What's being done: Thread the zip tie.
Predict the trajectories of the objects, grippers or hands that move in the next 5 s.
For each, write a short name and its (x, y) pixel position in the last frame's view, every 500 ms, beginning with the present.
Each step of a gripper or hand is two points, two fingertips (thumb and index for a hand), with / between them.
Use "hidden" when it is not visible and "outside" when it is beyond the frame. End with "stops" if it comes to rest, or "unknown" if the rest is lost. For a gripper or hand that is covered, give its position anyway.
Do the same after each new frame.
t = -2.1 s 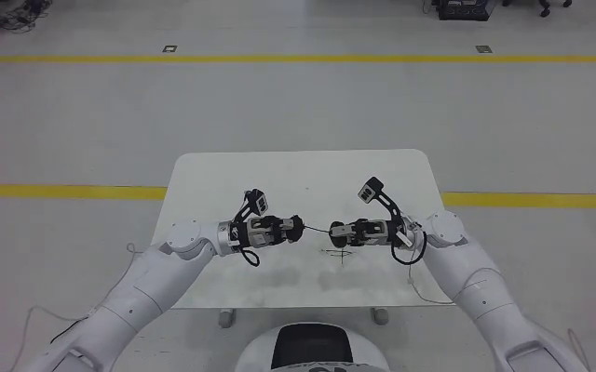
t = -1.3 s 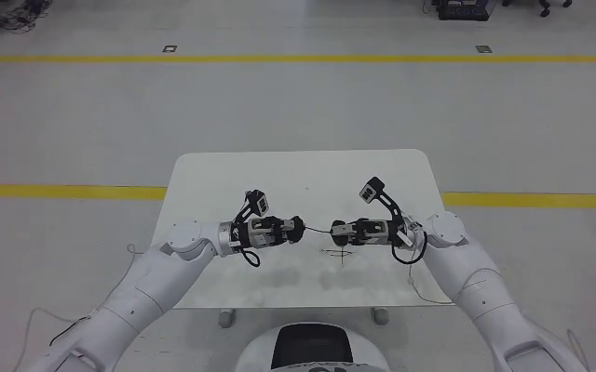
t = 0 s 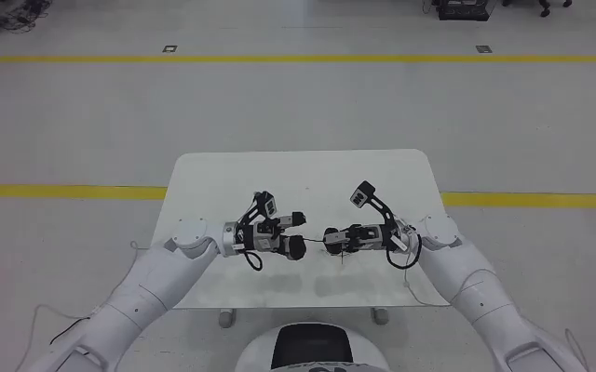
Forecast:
robot's left gripper: (304, 249)/(301, 216) (307, 252)/(305, 219) (307, 253)/(305, 219) (306, 253)/(305, 219) (307, 255)/(306, 221) (313, 248)/(313, 230) (315, 243)/(315, 239) stops

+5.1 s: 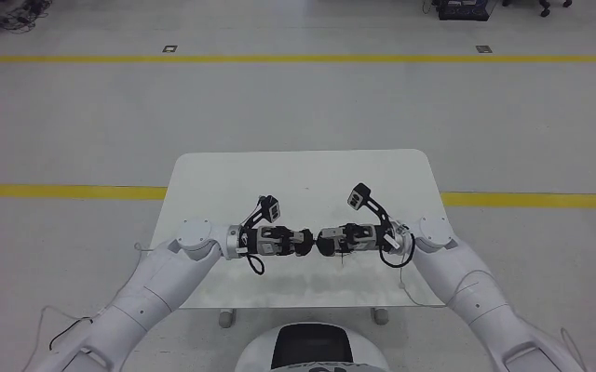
black zip tie: (300, 242) (288, 232) stops
robot's left gripper: (313, 240)/(313, 240) (301, 230)/(301, 230) stops
robot's right gripper: (321, 234)/(317, 244) (337, 222)/(325, 246) (337, 222)/(325, 246) (331, 227)/(328, 244) (342, 223)/(350, 232) (342, 222)/(350, 232) (338, 228)/(357, 229) (333, 233)/(358, 222) (328, 240)/(356, 223) (337, 239)/(363, 207) (336, 243)/(359, 208)

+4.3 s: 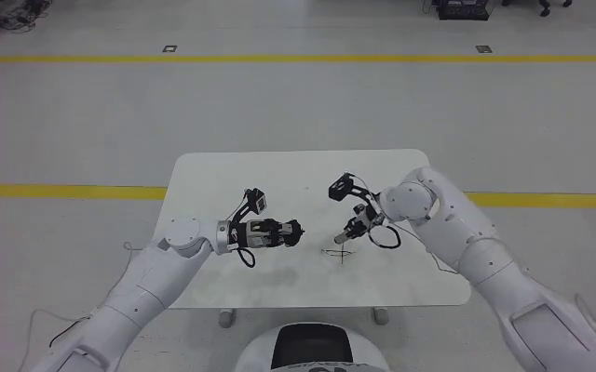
robot's right gripper: (335, 243)/(361, 214) (336, 243)/(359, 208) (337, 250)/(357, 211) (336, 257)/(351, 215) (333, 261)/(348, 220) (332, 263)/(347, 223) (331, 264)/(347, 224) (333, 257)/(342, 235) (335, 256)/(341, 241) (336, 253)/(339, 245) (335, 254)/(339, 246)

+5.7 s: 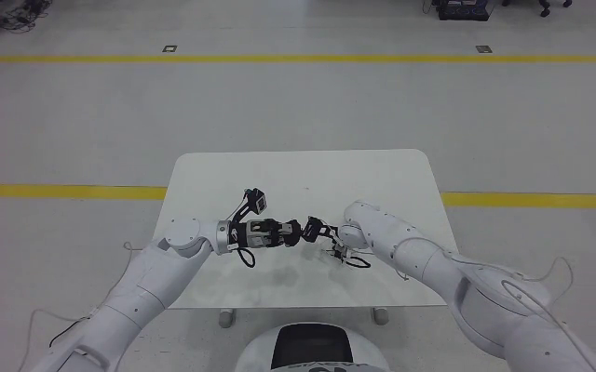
black zip tie: (338, 251) (338, 250) (338, 250) (338, 250) (338, 250) (338, 248) (337, 243) stops
robot's right gripper: (336, 253)/(339, 246) (337, 248)/(337, 247) (335, 251)/(338, 245) (334, 252)/(337, 246) (335, 252)/(336, 250) (336, 249)/(336, 249) (335, 242)/(335, 242) (335, 238)/(335, 238) (332, 234)/(333, 234) (332, 237)/(332, 236) (336, 241)/(336, 241)

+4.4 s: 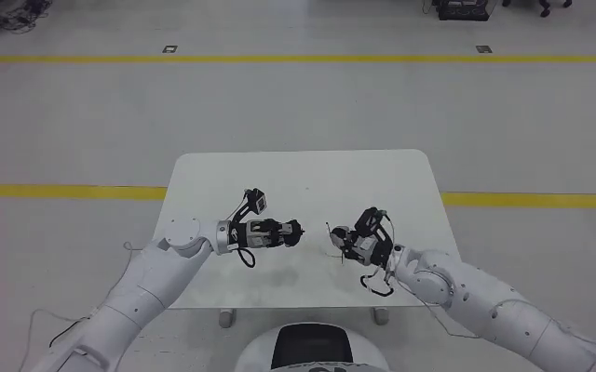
black zip tie: (288, 232) (288, 232) (288, 232) (288, 232) (289, 233) (293, 239) (297, 245) (300, 249) stops
robot's left gripper: (301, 230)/(301, 230) (301, 230)/(301, 230) (301, 230)/(301, 230) (301, 230)/(301, 230) (301, 230)/(301, 230) (302, 244)/(302, 244) (303, 244)/(303, 244) (309, 250)/(309, 250) stops
robot's right gripper: (329, 235)/(330, 234) (336, 241)/(336, 241) (336, 241)/(336, 241) (341, 239)/(341, 238) (341, 239)/(341, 239) (337, 241)/(337, 241) (335, 242)/(335, 241) (327, 241)/(327, 241) stops

